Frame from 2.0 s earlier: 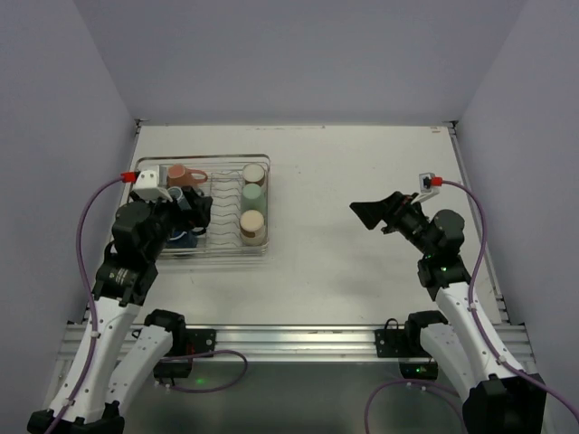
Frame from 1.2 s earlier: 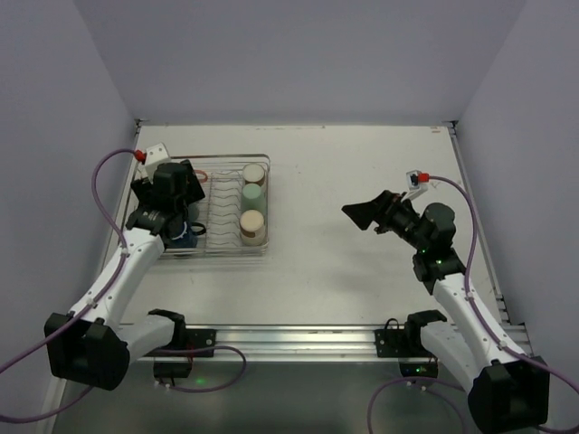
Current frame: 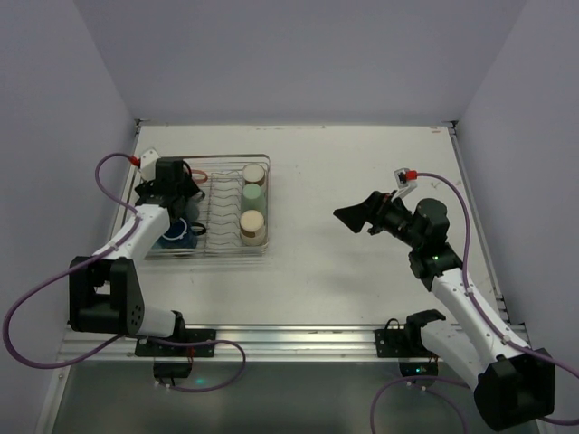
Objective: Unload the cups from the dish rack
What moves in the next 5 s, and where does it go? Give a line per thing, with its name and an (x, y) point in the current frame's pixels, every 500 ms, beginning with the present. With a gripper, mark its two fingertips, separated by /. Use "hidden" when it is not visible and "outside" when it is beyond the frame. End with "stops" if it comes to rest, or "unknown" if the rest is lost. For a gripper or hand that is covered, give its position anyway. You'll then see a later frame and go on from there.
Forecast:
dark grey-teal mug: (184, 204) (186, 205) (188, 196) (221, 183) (268, 187) (284, 191) (307, 191) (325, 167) (329, 174) stops
robot's left gripper: (164, 203)/(186, 187) (167, 202)/(186, 188) (161, 192)/(181, 178) (197, 177)/(212, 166) (251, 180)/(258, 172) (263, 183)/(272, 174) (226, 182)/(252, 182) (197, 206)/(230, 208) (194, 208)/(227, 209) (193, 186)/(227, 184) (165, 176)/(195, 164)
robot's right gripper: (335, 211)/(351, 209) (335, 213)/(351, 210) (328, 214)/(342, 211) (296, 221)/(306, 216) (276, 207)/(286, 200) (278, 199)/(279, 198) (301, 190)/(303, 190) (311, 173)/(313, 172) (319, 177)/(322, 177) (310, 169)/(332, 164) (307, 166)/(329, 159)

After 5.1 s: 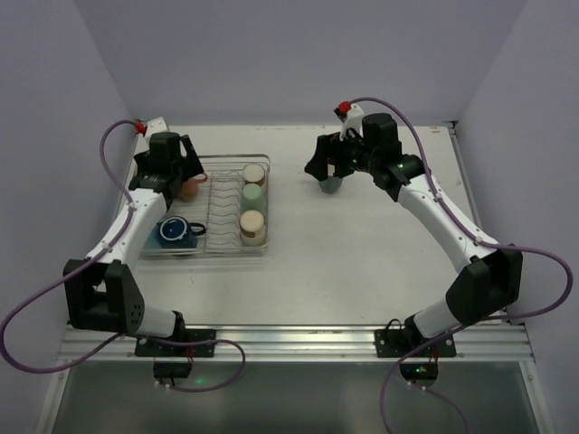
salmon pink mug: (184, 182) (184, 182) (184, 182) (184, 182) (185, 182) (187, 177) (218, 177) (248, 185) (258, 187) (320, 176) (371, 164)
robot's left gripper: (164, 176)/(193, 164) (160, 178)/(185, 167) (168, 180)/(194, 171) (171, 182)/(198, 175) (175, 183)/(197, 178) (173, 178)/(195, 172) (204, 175)/(221, 168) (246, 188)/(251, 182) (259, 192)/(260, 184) (226, 192)/(249, 193) (198, 216)/(229, 218)
robot's right gripper: (306, 168)/(328, 161) (304, 168)/(324, 162) (303, 168)/(324, 161) (302, 169)/(323, 162) (301, 170)/(322, 163) (292, 175)/(311, 168) (271, 197)/(281, 191) (261, 201)/(268, 193) (255, 201)/(255, 200) (306, 182)/(308, 181) (375, 154)/(377, 155)

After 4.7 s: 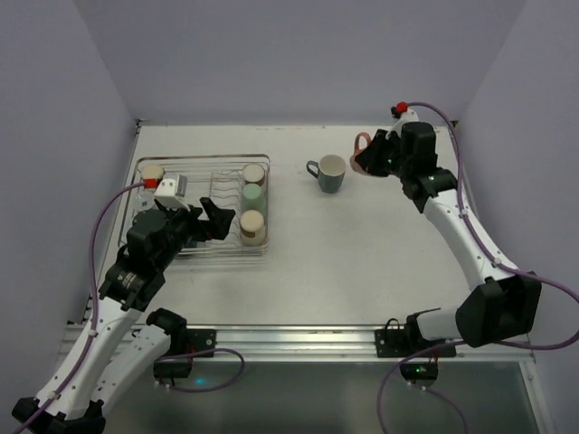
salmon pink mug: (369, 158) (373, 170) (374, 175) stops
navy blue mug: (179, 232) hidden hidden (179, 232) (179, 232) (179, 232) (181, 232) (183, 232) (187, 231) (189, 219) (197, 202)
robot's left gripper: (204, 209)/(234, 211) (196, 217)/(228, 220) (188, 219)/(220, 219) (177, 227)/(210, 221) (152, 242)/(182, 226) (162, 241)/(190, 223) (163, 237)/(188, 216) (164, 232)/(184, 214) (170, 231)/(190, 214) (166, 208)/(188, 191) (170, 200)/(191, 184)
robot's right gripper: (357, 158)/(359, 158) (367, 171)/(369, 171) (359, 172)/(370, 173) (351, 158)/(376, 162) (338, 165)/(360, 167) (320, 173)/(341, 170) (310, 181)/(331, 175) (309, 182)/(330, 175) (311, 182)/(329, 171) (274, 199)/(286, 187) (246, 205)/(261, 200)

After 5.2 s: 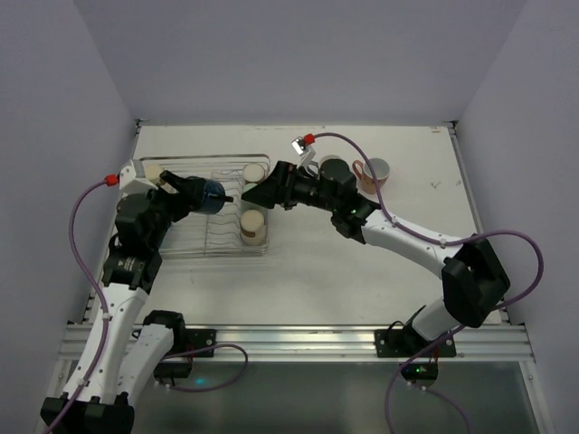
navy blue mug: (205, 196) (230, 195) (240, 196) (247, 194) (273, 196) (342, 175) (417, 175) (413, 188) stops
robot's left gripper: (183, 192)/(202, 180) (207, 189)/(221, 182) (220, 189)/(229, 186) (229, 187)/(235, 187) (223, 182)/(237, 187) (198, 189)/(225, 193) (199, 219)/(228, 223) (198, 219)/(228, 222) (183, 219)/(215, 216) (140, 221)/(170, 204) (131, 236)/(157, 214)
robot's right gripper: (243, 196)/(257, 196) (243, 189)/(255, 194) (245, 189)/(247, 191) (250, 192)/(249, 193) (267, 195)/(267, 195) (332, 171)/(332, 171) (418, 167)/(418, 168) (403, 179)/(404, 179) (393, 164)/(412, 174) (368, 173)/(388, 181) (358, 175)/(376, 181)

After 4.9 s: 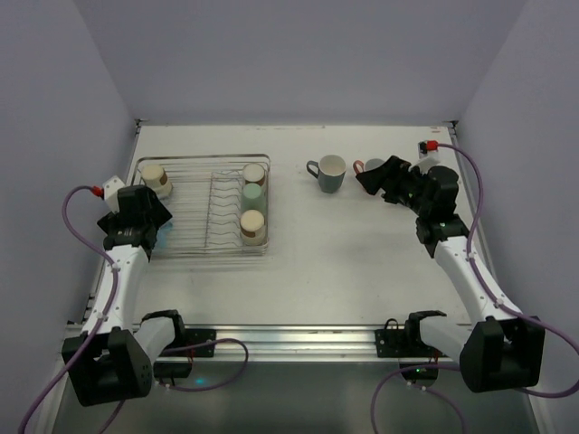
light blue mug: (150, 231) (154, 232) (165, 229) (196, 211) (233, 196) (236, 193) (259, 206) (302, 205) (326, 204) (318, 205) (318, 205)
robot's left gripper: (131, 235)/(157, 214) (132, 233)/(151, 216) (141, 228)/(161, 211) (177, 203)/(192, 191) (214, 192)/(219, 184) (220, 192)/(220, 182) (222, 193)/(230, 184) (181, 203)/(210, 198) (174, 221)/(204, 214) (161, 212)/(192, 200) (138, 209)/(165, 190)
robot's right gripper: (358, 175)/(377, 180) (353, 178)/(371, 182) (341, 182)/(360, 185) (285, 207)/(296, 200) (257, 222)/(268, 213) (236, 209)/(241, 202) (261, 213)/(262, 212) (317, 192)/(319, 192) (315, 208)/(317, 208) (302, 210)/(319, 204) (292, 199)/(317, 190)

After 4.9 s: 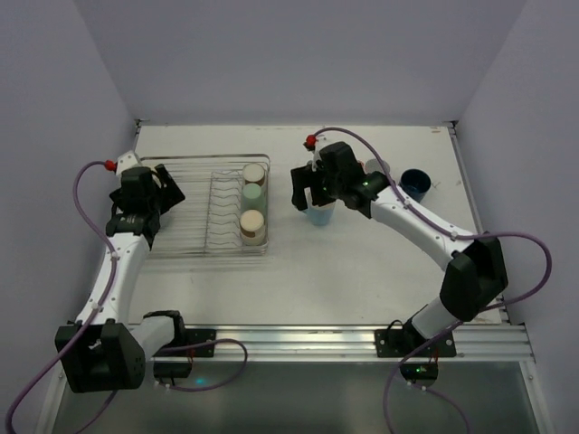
pale grey footed mug: (153, 207) (154, 212) (154, 212) (159, 205) (208, 194) (254, 188) (286, 186) (329, 186) (362, 200) (358, 203) (356, 204)
robot's left gripper: (146, 207)/(175, 190) (134, 216)/(159, 196) (139, 203)/(154, 192) (141, 199)/(158, 185) (184, 178)/(195, 169) (227, 180)/(233, 174) (236, 187)/(245, 181) (206, 193)/(233, 194) (190, 213)/(221, 213) (186, 214)/(217, 213) (174, 192)/(207, 184)
robot's right gripper: (294, 201)/(319, 192) (290, 202)/(313, 193) (285, 205)/(308, 194) (270, 205)/(292, 195) (250, 204)/(262, 200) (247, 197)/(255, 192) (261, 202)/(261, 201) (332, 179)/(334, 179) (350, 210)/(353, 210) (346, 206)/(352, 205) (344, 186)/(363, 186)

